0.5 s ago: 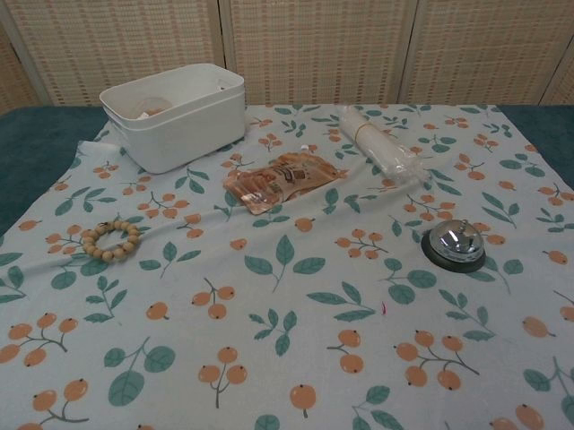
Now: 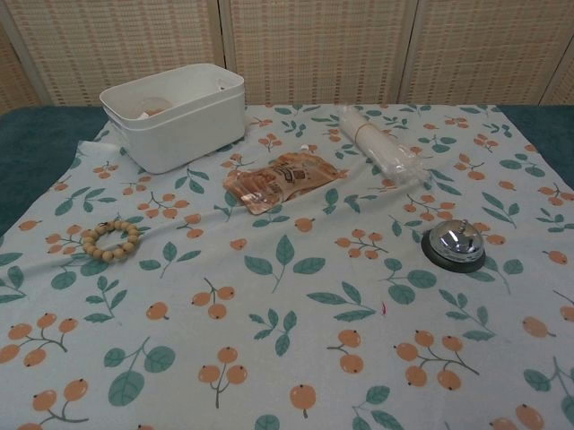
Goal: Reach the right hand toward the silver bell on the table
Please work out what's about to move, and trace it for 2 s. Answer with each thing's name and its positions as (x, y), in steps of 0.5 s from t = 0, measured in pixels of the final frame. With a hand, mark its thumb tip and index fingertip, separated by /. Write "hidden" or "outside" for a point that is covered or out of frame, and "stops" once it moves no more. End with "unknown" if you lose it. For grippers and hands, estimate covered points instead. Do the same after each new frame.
right robot hand: outside outside (548, 214)/(469, 182) (498, 236)/(434, 209) (486, 248)/(425, 222)

